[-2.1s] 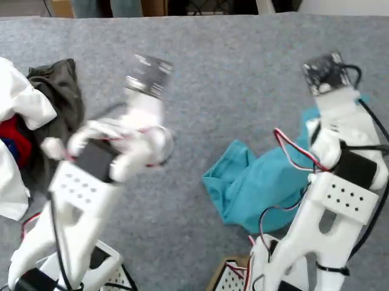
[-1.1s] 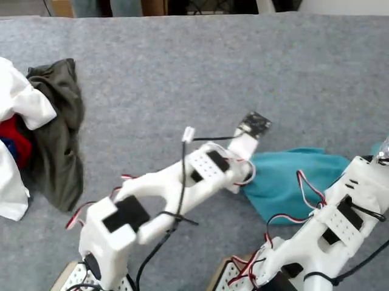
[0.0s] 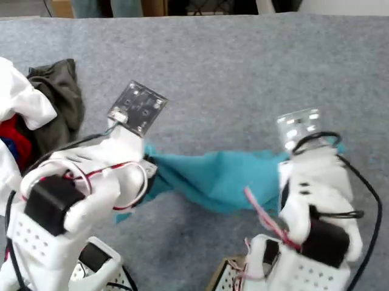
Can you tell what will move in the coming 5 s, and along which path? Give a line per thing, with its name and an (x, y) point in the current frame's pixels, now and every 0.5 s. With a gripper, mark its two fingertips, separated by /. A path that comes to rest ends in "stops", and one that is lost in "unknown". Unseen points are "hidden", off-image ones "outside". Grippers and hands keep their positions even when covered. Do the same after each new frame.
teal T-shirt: (225, 181) (198, 197) (211, 199) (215, 200) (215, 200) (215, 200) (215, 200) (220, 195) (234, 182) (247, 169) (246, 174)
left gripper: (153, 164)/(150, 166) (152, 200)/(147, 201) (174, 190)/(159, 188) (170, 184)/(157, 181) (152, 181)/(145, 176) (148, 178)/(141, 173) (148, 178)/(141, 173) (149, 174)/(142, 170) (152, 165)/(144, 162) (154, 156)/(147, 155) (173, 171)/(166, 168)
right gripper: (286, 162)/(290, 161) (272, 179)/(276, 181) (309, 179)/(313, 181) (312, 181)/(322, 188) (317, 198)/(329, 202) (315, 202)/(327, 206) (313, 202)/(320, 205) (320, 185)/(325, 187) (344, 143)/(348, 144) (367, 100)/(372, 101) (368, 146)/(373, 148)

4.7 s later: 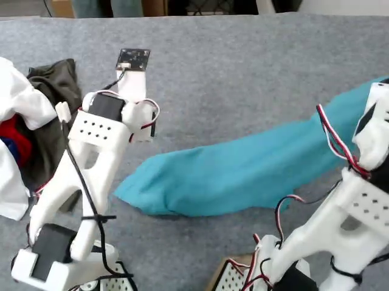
teal T-shirt: (253, 164) (242, 181) (248, 187) (240, 197) (240, 197) (240, 197) (240, 197) (240, 197) (236, 187) (236, 148) (232, 91)
left gripper: (147, 149)/(140, 148) (191, 185)/(184, 182) (198, 226)/(192, 222) (180, 205)/(173, 201) (208, 155)/(201, 154) (215, 156)/(208, 154) (223, 159)/(216, 156) (227, 163)/(221, 161) (218, 139)/(214, 138) (185, 73)/(181, 74) (83, 21)/(72, 22)
right gripper: (381, 83)/(385, 84) (360, 188)/(364, 190) (363, 203)/(368, 205) (357, 204)/(362, 206) (346, 204)/(351, 206) (346, 204)/(351, 206) (346, 204)/(351, 206) (346, 204)/(351, 206) (350, 194)/(354, 196) (367, 132)/(371, 133) outside

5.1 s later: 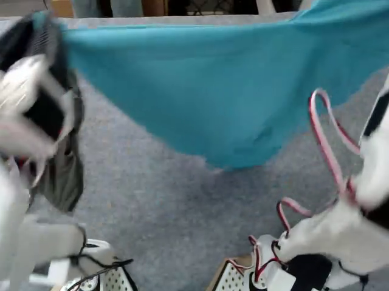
teal T-shirt: (226, 81) (216, 175) (198, 139) (195, 140) (192, 141) (191, 144) (190, 149) (190, 150) (190, 151) stops
left gripper: (50, 16)/(35, 16) (2, 159)/(0, 161) (85, 75)/(81, 76) (95, 92)/(91, 94) (106, 110)/(101, 111) (109, 136)/(104, 137) (107, 168)/(103, 169) (107, 170)/(103, 171) (108, 173)/(103, 173) (103, 173)/(95, 173) (100, 164)/(83, 169)
right gripper: outside outside (318, 5)/(324, 4) (297, 32)/(302, 32) (276, 59)/(280, 60) (264, 102)/(268, 103) (258, 154)/(263, 155) (263, 172)/(267, 173) (267, 190)/(271, 192) (265, 201)/(270, 202) (265, 197)/(273, 202)

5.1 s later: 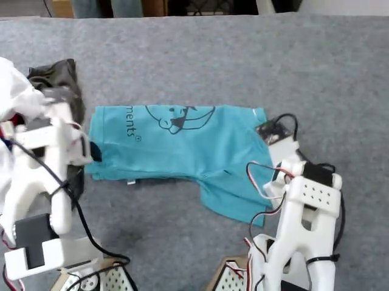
left gripper: (100, 161)/(80, 169) (94, 146)/(87, 149) (109, 154)/(104, 157) (111, 158)/(106, 160) (111, 158)/(106, 160) (111, 158)/(106, 160) (111, 158)/(106, 160) (111, 158)/(106, 160) (105, 134)/(100, 137) (101, 119)/(95, 121) (100, 118)/(95, 121)
right gripper: (265, 195)/(274, 201) (242, 178)/(247, 180) (229, 182)/(234, 183) (226, 180)/(230, 181) (219, 169)/(223, 170) (219, 183)/(224, 184) (213, 199)/(218, 199) (219, 195)/(224, 196) (231, 176)/(236, 178) (243, 146)/(248, 148) (254, 129)/(259, 130)

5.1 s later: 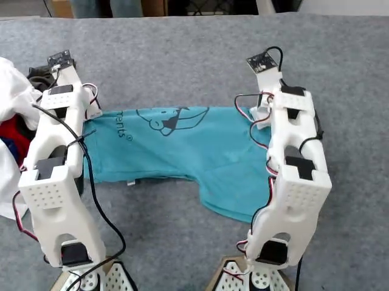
left gripper: (100, 118)/(95, 121) (100, 111)/(95, 114) (108, 122)/(102, 124) (115, 152)/(110, 152) (116, 165)/(111, 165) stops
right gripper: (256, 126)/(261, 127) (257, 125)/(261, 126) (255, 121)/(259, 123) (246, 149)/(250, 152) (229, 189)/(233, 196) (219, 211)/(223, 225) (220, 215)/(223, 228) (219, 210)/(222, 222) (219, 206)/(223, 220) (220, 213)/(224, 225) (222, 216)/(225, 222)

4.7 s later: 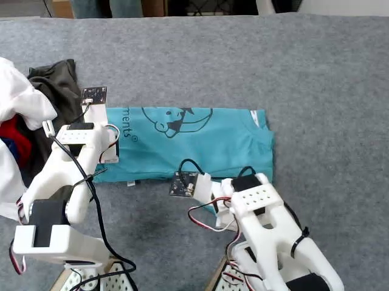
teal T-shirt: (186, 154) (186, 154) (184, 151) (181, 148) (179, 145) (179, 145) (179, 145) (178, 145) (177, 145) (184, 146) (198, 146)
left gripper: (116, 165)/(111, 165) (116, 165)/(111, 165) (116, 165)/(111, 165) (115, 165)/(110, 165) (115, 165)/(110, 165) (101, 144)/(92, 149) (102, 138)/(84, 143) (102, 144)/(85, 146) (97, 152)/(86, 152) (108, 154)/(103, 153) (154, 139)/(150, 138)
right gripper: (221, 217)/(224, 227) (224, 215)/(226, 218) (220, 186)/(223, 190) (216, 158)/(219, 162) (213, 130)/(216, 135) (238, 147)/(244, 151) (274, 169)/(278, 172) (291, 179)/(295, 182) (292, 180)/(295, 183) (292, 179)/(296, 182) (300, 180)/(303, 183)

